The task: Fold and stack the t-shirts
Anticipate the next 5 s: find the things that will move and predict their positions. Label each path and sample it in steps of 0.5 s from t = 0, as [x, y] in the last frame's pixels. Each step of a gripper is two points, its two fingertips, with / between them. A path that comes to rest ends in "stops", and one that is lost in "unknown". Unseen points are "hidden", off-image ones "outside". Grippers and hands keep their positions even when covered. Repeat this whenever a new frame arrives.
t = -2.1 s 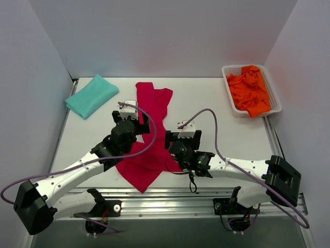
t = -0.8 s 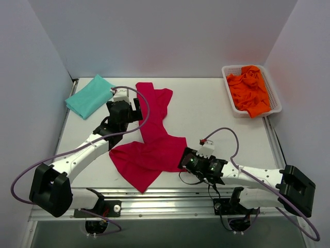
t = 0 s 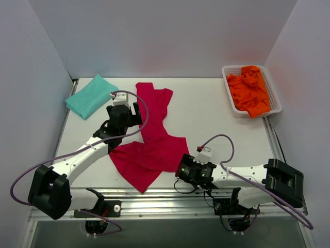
crimson t-shirt: [151, 143] [151, 143] [151, 143] [151, 142] [153, 142] [163, 145] [176, 149] [180, 151] stops
left gripper: [109, 106]/[135, 103] [110, 106]/[136, 102] [116, 85]/[139, 80] [121, 73]/[141, 67] [132, 81]/[144, 77] [137, 97]/[139, 97] [121, 105]/[126, 102] [110, 92]/[122, 82] [115, 100]/[127, 92] [120, 105]/[128, 100] [126, 110]/[130, 107]
right gripper: [185, 154]/[206, 162] [190, 156]/[198, 158] [196, 153]/[199, 154] [200, 151]/[202, 152] [202, 148]/[204, 149] [214, 138]/[216, 138] [227, 126]/[229, 126] stops

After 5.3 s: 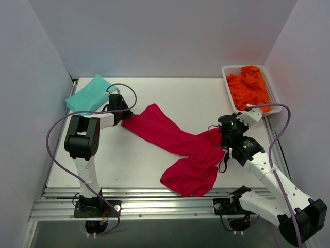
crimson t-shirt: [181, 151] [181, 150] [182, 147] [181, 141] [139, 158] [92, 169] [122, 162] [114, 165] [113, 167] stops
left gripper: [129, 113]/[131, 113] [125, 110]/[127, 109] [120, 106]/[121, 105] [99, 103]/[100, 102] [55, 112]/[55, 110] [84, 84]/[83, 83] [131, 82]/[131, 80] [89, 89]/[88, 87] [97, 103]/[98, 101] [103, 112]/[105, 111] [103, 113]/[105, 112]
right gripper: [225, 126]/[227, 127] [229, 122]/[231, 123] [233, 118]/[235, 118] [255, 105]/[257, 103] [304, 88]/[307, 86] [233, 50]/[235, 49] [197, 91]/[200, 90] [154, 139]/[166, 139] [146, 173]/[159, 171] [137, 199]/[150, 195] [131, 199]/[145, 193]

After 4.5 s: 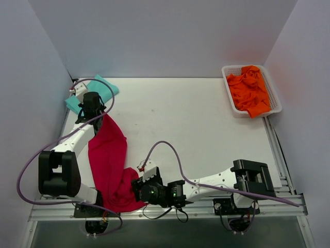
crimson t-shirt: [112, 168] [112, 168] [112, 168] [112, 168] [112, 168] [120, 166] [147, 156] [156, 148] [154, 159] [161, 125] [175, 128]
left gripper: [103, 112]/[105, 111] [103, 113]/[105, 112] [103, 113]/[105, 112] [103, 113]/[105, 112] [103, 113]/[105, 112] [104, 109]/[106, 108] [100, 98]/[101, 96] [77, 98]/[76, 96] [105, 86]/[104, 84] [108, 83]/[107, 81] [87, 102]/[85, 100]
right gripper: [136, 200]/[150, 195] [130, 199]/[145, 193] [127, 198]/[140, 191] [127, 194]/[135, 190] [128, 190]/[131, 188] [151, 167]/[153, 166] [201, 123]/[204, 121] [210, 104]/[212, 102] [209, 85]/[212, 83] [209, 69]/[212, 67] [262, 77]/[265, 75]

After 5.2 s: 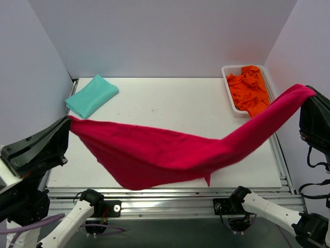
crimson t-shirt: [184, 146] [177, 152] [170, 144] [170, 137] stops
left gripper: [70, 118]/[69, 116] [100, 91]/[99, 89] [124, 91]/[125, 90] [122, 93]/[124, 93] [114, 90]/[121, 87] [102, 90]/[117, 86] [98, 98]/[118, 93] [102, 124]/[120, 116] [108, 149]/[121, 140] [115, 147]/[117, 145] [113, 154]/[119, 150]
right gripper: [306, 89]/[309, 86] [234, 60]/[237, 58] [190, 76]/[192, 75] [187, 84]/[190, 83] [195, 76]/[206, 79] [203, 72]/[225, 79] [199, 71]/[222, 84] [195, 80]/[218, 92] [192, 87]/[214, 98] [194, 83]/[215, 95] [202, 85]/[222, 98]

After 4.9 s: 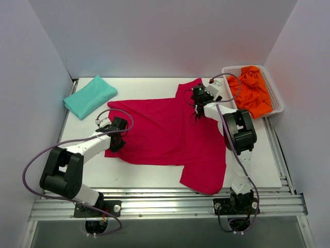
left gripper: [115, 151]/[118, 150] [102, 167]/[125, 152] [99, 136]/[121, 124] [111, 115]/[116, 111] [115, 107]/[117, 105] [116, 103]/[118, 101] [109, 78]/[122, 90] [103, 88]/[121, 93] [102, 119]/[123, 115] [102, 143]/[124, 132] [105, 145]/[127, 135]
right gripper: [201, 85]/[220, 97] [209, 85]/[228, 99] [201, 84]/[217, 94] [199, 86]/[204, 88] [204, 85]/[206, 86] [211, 82]/[213, 83] [208, 71]/[226, 83] [206, 87]/[228, 99] [203, 119]/[228, 130] [202, 144]/[229, 154] [208, 151]/[231, 163]

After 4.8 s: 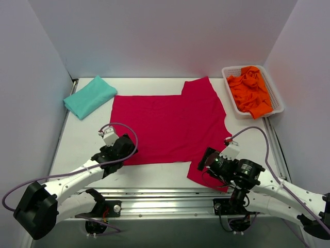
left gripper: [104, 146]/[126, 135] [107, 144]/[128, 134] [107, 143]/[127, 133] [108, 142]/[128, 132] [108, 142]/[128, 132] [107, 143]/[127, 133] [102, 149]/[120, 138] [106, 158]/[124, 151] [111, 163]/[125, 155] [116, 160]/[120, 158] [118, 159]/[120, 158]
right gripper: [209, 148]/[232, 159] [206, 158]/[230, 174] [209, 167]/[230, 184] [201, 177]/[222, 192] [205, 176]/[219, 186] [211, 178]/[214, 180] [210, 172]/[213, 174] [211, 166]/[213, 167] stops

